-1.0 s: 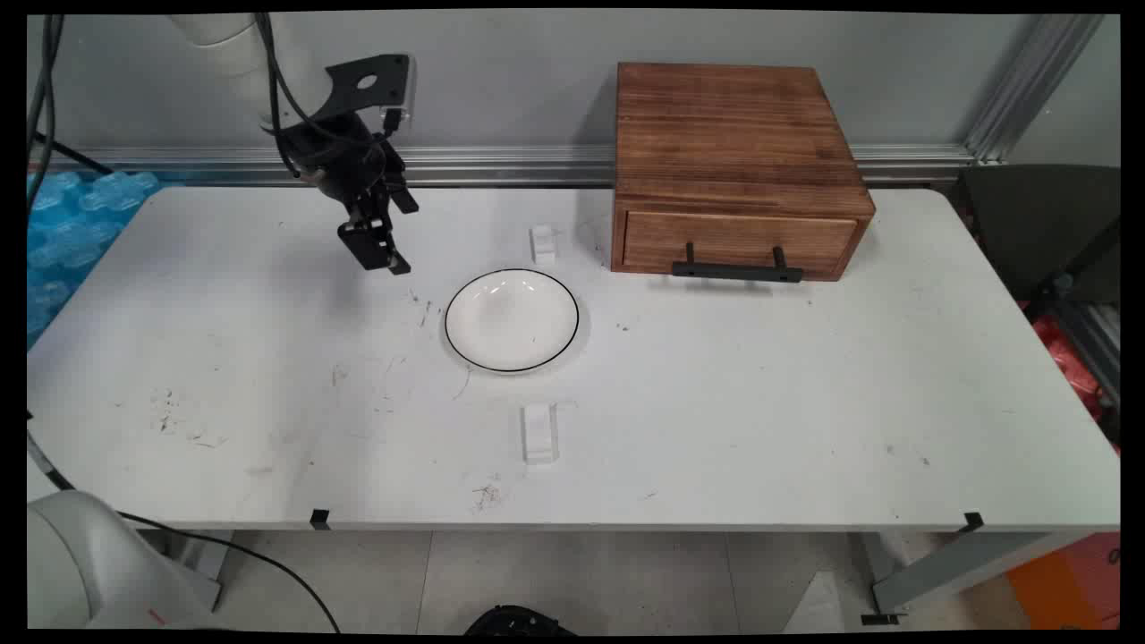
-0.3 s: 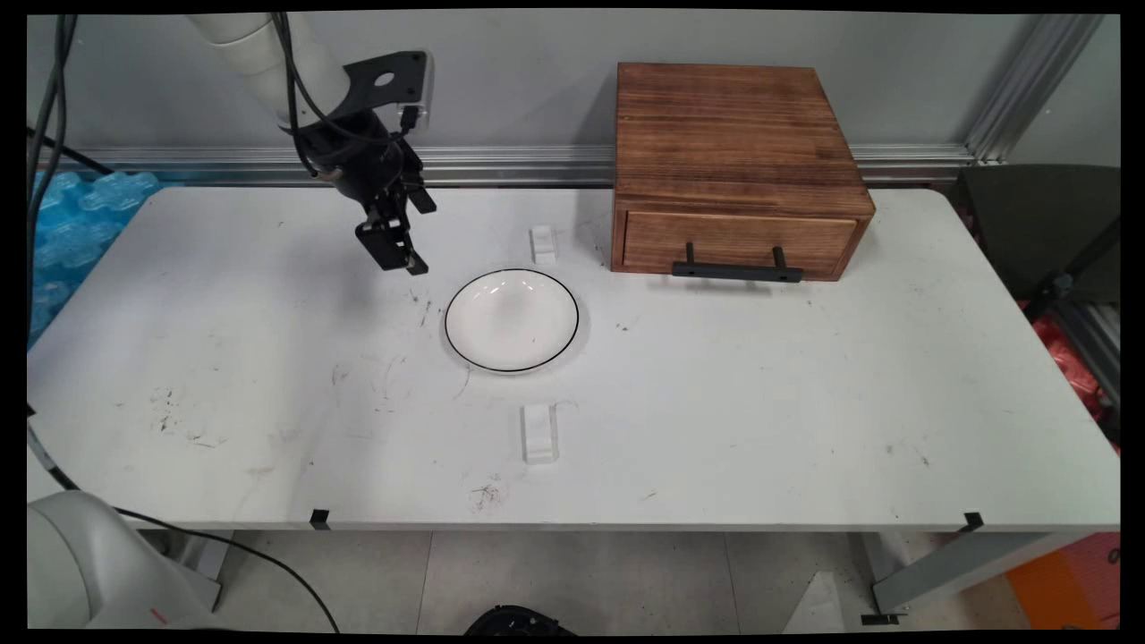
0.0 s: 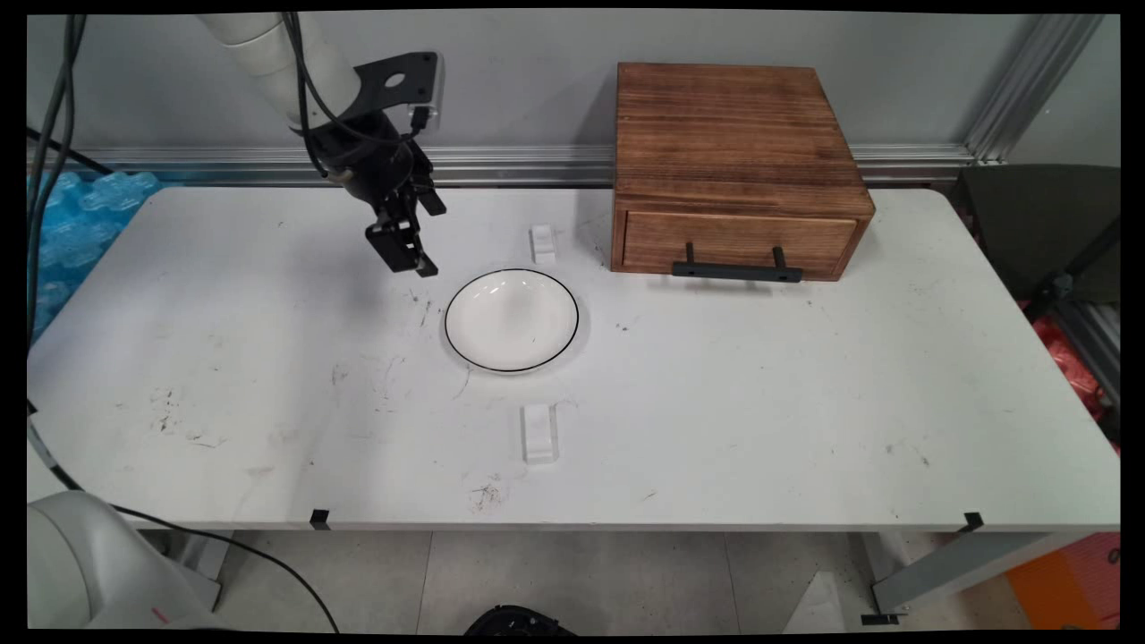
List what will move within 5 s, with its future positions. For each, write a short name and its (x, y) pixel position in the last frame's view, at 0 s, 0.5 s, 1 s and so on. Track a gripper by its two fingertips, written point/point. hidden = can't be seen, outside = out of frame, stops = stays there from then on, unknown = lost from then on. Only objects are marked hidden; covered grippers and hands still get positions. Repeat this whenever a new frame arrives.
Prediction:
black robot gripper: (428, 272)/(436, 209) (459, 274)/(466, 214) (535, 258)/(537, 197) (604, 252)/(602, 188) (665, 255)/(663, 191) (701, 265)/(700, 200) (720, 276)/(721, 212) (729, 287)/(731, 224) (731, 298)/(732, 236) (730, 307)/(730, 246) (728, 316)/(727, 255)

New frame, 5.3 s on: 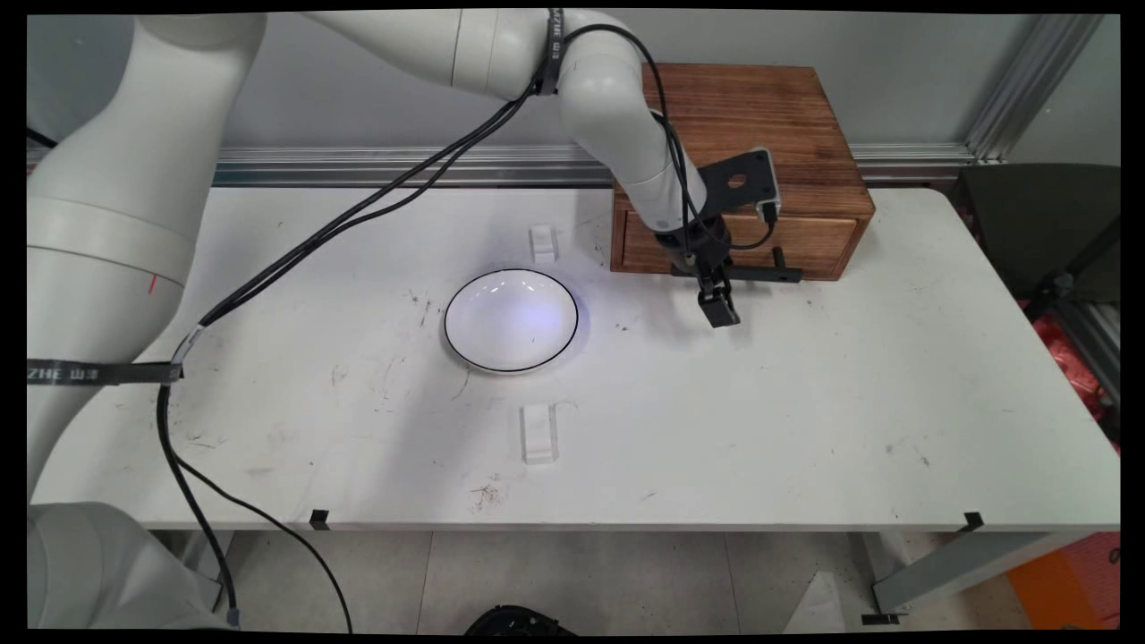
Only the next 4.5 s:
wooden drawer with black handle: (737, 245) (739, 250) (741, 256) (743, 264) (744, 273) (748, 282) (749, 290) (752, 300) (755, 310) (758, 320)
metal fork: hidden hidden hidden hidden hidden (719, 225) (722, 238) (726, 252) (730, 268) (734, 283)
table knife: hidden hidden hidden hidden (739, 254) (742, 267) (746, 282) (750, 300) (753, 317) (757, 334)
black robot gripper: (726, 322)/(725, 261) (722, 335)/(720, 273) (717, 352)/(716, 288) (721, 372)/(718, 305) (726, 391)/(722, 323) (730, 413)/(726, 342) (735, 435)/(729, 361) (737, 460)/(731, 383) (737, 487)/(732, 406) (737, 513)/(732, 430)

